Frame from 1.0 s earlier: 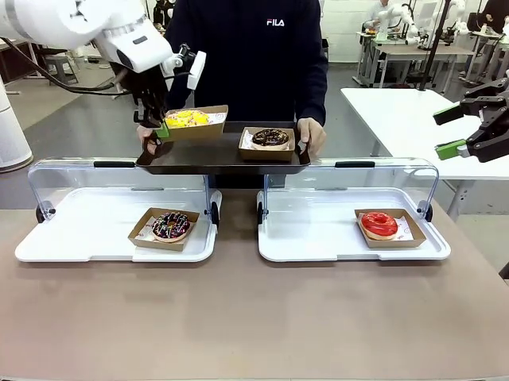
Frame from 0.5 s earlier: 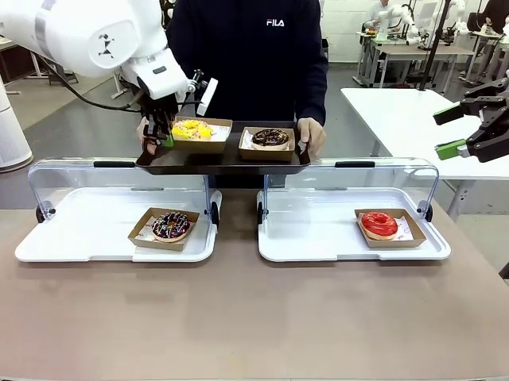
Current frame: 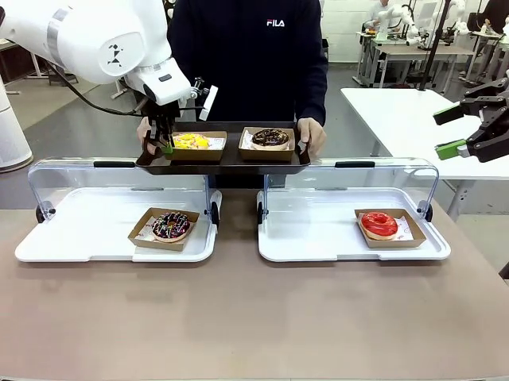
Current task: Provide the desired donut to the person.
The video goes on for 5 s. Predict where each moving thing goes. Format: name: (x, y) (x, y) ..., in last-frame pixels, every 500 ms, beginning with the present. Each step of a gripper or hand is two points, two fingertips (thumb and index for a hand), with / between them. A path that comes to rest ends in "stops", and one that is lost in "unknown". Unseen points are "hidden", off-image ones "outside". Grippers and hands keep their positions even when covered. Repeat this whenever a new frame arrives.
yellow donut in a cardboard box: (196, 146) (195, 146) (196, 138) (207, 119) (244, 110) (322, 108) (388, 105) (429, 129) (437, 142) stops
chocolate donut in a cardboard box: (267, 143) (267, 143) (268, 135) (273, 117) (300, 106) (337, 95) (374, 92) (409, 116) hidden hidden (416, 129)
dark serving tray: (224, 148) (224, 148) (226, 140) (236, 122) (270, 114) (330, 108) (383, 105) (414, 128) (424, 139) stops
hand on the left: (150, 133)/(152, 151) (150, 132)/(152, 151) (157, 125)/(157, 143) (172, 112)/(171, 127) (205, 109)/(208, 123) (303, 118)/(298, 126) (390, 118)/(383, 125) (436, 137)/(430, 146) (443, 147)/(438, 155) (447, 145)/(441, 156) (451, 141)/(444, 156)
hand on the right: (305, 141)/(311, 154) (305, 141)/(311, 154) (304, 133)/(310, 147) (302, 116)/(311, 128) (322, 104)/(333, 110) (342, 89)/(350, 89) (366, 84)/(375, 84) outside outside outside (392, 104)/(397, 108)
robot's left gripper: (164, 158)/(173, 134) (165, 154)/(175, 128) (162, 153)/(172, 127) (160, 153)/(170, 127) (161, 154)/(171, 128) (159, 149)/(168, 124) (71, 125)/(83, 106) (46, 161)/(55, 143) (32, 189)/(41, 168) (19, 197)/(24, 174) (16, 190)/(18, 166)

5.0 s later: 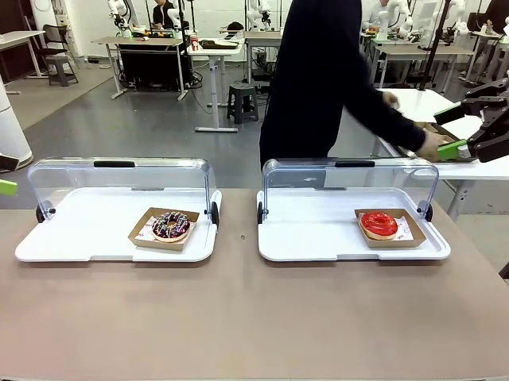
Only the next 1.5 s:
hand on the left: (451, 141)/(444, 156) (332, 182)/(324, 189) (332, 164)/(326, 173) (332, 153)/(327, 163)

